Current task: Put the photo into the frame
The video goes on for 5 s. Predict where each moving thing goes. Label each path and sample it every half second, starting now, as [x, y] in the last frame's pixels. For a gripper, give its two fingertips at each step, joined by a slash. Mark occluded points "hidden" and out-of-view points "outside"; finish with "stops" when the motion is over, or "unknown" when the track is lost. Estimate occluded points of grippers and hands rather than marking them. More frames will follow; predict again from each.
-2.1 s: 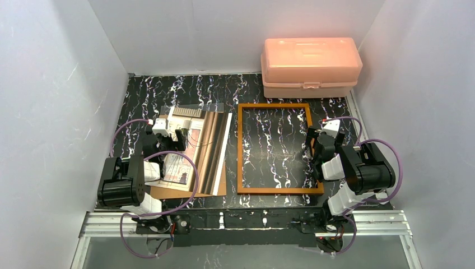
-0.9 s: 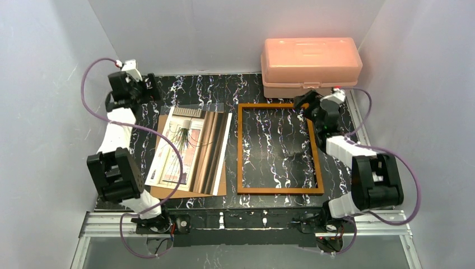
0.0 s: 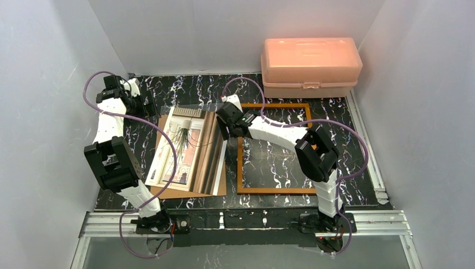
wooden picture frame: [278, 147] [278, 147] [274, 143] [257, 131] [237, 111] [222, 98] [213, 94] [213, 94] [226, 106] [242, 121] [259, 137]
robot's left gripper: [141, 122]/[160, 116] [145, 123]/[163, 115] [153, 123]/[172, 117] [163, 125]/[181, 117] [184, 124]/[199, 116] [209, 126]/[222, 120] [213, 125]/[225, 118] [216, 125]/[219, 124] [203, 123]/[206, 122] [200, 132]/[204, 131] [196, 138]/[205, 137]
robot's right gripper: [230, 134]/[247, 128] [237, 146]/[250, 142] [240, 143]/[241, 143] [222, 117]/[225, 118] [213, 94]/[216, 95] [213, 61]/[214, 63] [211, 63]/[211, 66] [213, 62]/[213, 64] [239, 72]/[242, 80] [261, 100]/[264, 103] [280, 120]/[283, 123]

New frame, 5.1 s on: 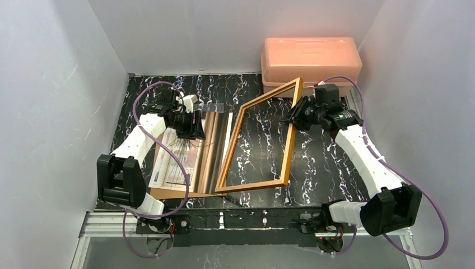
wooden picture frame: [261, 139] [263, 143] [268, 148] [267, 151] [266, 152] [266, 152] [272, 153] stops
robot's left gripper: [196, 138]/[205, 138] [194, 138]/[203, 139] [192, 139]/[201, 140] [191, 140]/[200, 141] [173, 132]/[183, 131] [149, 139]/[158, 138] [149, 149]/[157, 148] [143, 135]/[151, 134] [149, 136]/[156, 135] [152, 135]/[158, 134] [154, 135]/[156, 135]
robot's right gripper: [281, 120]/[284, 122] [287, 128]/[291, 130] [297, 140]/[302, 141] [301, 142]/[308, 143] [276, 134]/[292, 133] [212, 128]/[226, 124] [216, 135]/[229, 132] [216, 115]/[231, 114] [218, 107]/[232, 109] [210, 107]/[223, 110] [208, 105]/[218, 110]

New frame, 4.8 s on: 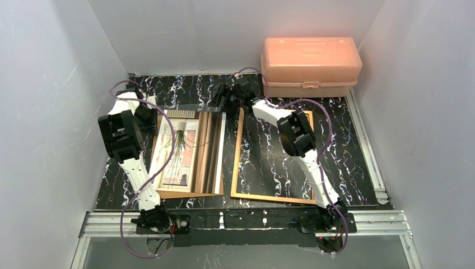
clear plastic sheet: [189, 146] [188, 144] [188, 141] [188, 139] [188, 131] [191, 118] [207, 102] [230, 94] [225, 93] [220, 97] [217, 102]
robot's left gripper: [154, 135]/[158, 134] [153, 135]/[155, 135] [153, 135]/[154, 135] [153, 135]/[154, 135] [154, 127]/[161, 126] [160, 138]/[167, 137] [159, 137]/[167, 136] [163, 102]/[179, 100] [184, 98]/[190, 96] [187, 94]/[187, 93] [187, 93]/[187, 93]
robot's right gripper: [209, 105]/[220, 110] [205, 105]/[212, 111] [206, 108]/[207, 110] [206, 106]/[207, 106] [208, 100]/[208, 100] [215, 75]/[215, 75] [237, 54]/[237, 54] [247, 51]/[247, 51] [257, 46]/[257, 46] [254, 51]/[254, 51] [257, 60]/[257, 60]

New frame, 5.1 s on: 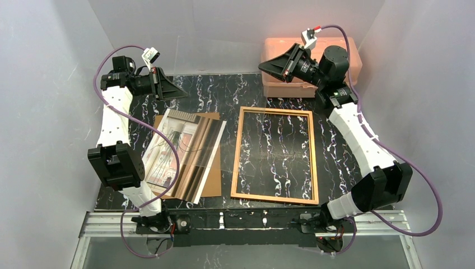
wooden picture frame: [275, 153] [275, 153] [275, 153] [275, 153] [275, 153] [275, 153] [275, 153] [274, 153] [273, 153] [271, 153] [263, 151]
clear plastic sheet: [217, 103] [214, 108] [210, 110] [209, 111] [233, 116] [264, 127] [275, 137] [276, 138] [275, 137] [273, 136] [266, 138]
robot's left gripper: [187, 93]/[187, 93] [189, 101]/[189, 101] [188, 87]/[188, 87] [187, 85]/[187, 84] [185, 105]/[193, 96] [200, 128]/[215, 130] [222, 141]/[235, 146] [228, 143]/[240, 148] [228, 143]/[238, 147] [221, 143]/[229, 146] [212, 143]/[220, 146]
robot's right gripper: [259, 65]/[259, 66] [258, 90]/[260, 96] [250, 105]/[252, 111] [245, 106]/[246, 109] [255, 105]/[255, 105] [282, 127]/[282, 127] [294, 127]/[294, 127] [295, 127]/[295, 127] [292, 126]/[292, 126] [289, 125]/[289, 125] [283, 124]/[283, 124]

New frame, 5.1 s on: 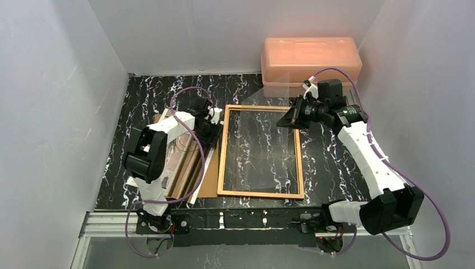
clear plastic sheet: [263, 138] [257, 136] [253, 131] [252, 130] [254, 133] [255, 134] [256, 134] stops
robot's left gripper: [206, 145]/[214, 148] [195, 142]/[209, 145] stops
robot's right gripper: [277, 124]/[277, 124] [270, 120]/[270, 120] [267, 117]/[267, 117] [266, 116]/[266, 116] [267, 119]/[267, 119] [271, 120]/[271, 120] [272, 120]/[272, 120] [272, 123]/[272, 123] stops

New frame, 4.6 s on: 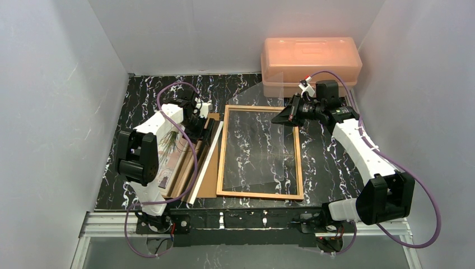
clear plastic sheet: [256, 135] [257, 138] [257, 141] [255, 143] [254, 145] [254, 146] [254, 146] stops
robot's left gripper: [197, 143]/[209, 145] [197, 143]/[210, 145] [198, 143]/[211, 145] [201, 145]/[213, 147] [205, 146]/[215, 148] [208, 148]/[214, 149] [209, 152]/[213, 153] stops
robot's right gripper: [272, 120]/[272, 120] [272, 124]/[272, 124] [272, 125]/[272, 125] [272, 128]/[272, 128] [272, 131]/[272, 131] [272, 133]/[272, 133] [272, 132]/[272, 132] [270, 129]/[270, 129] stops

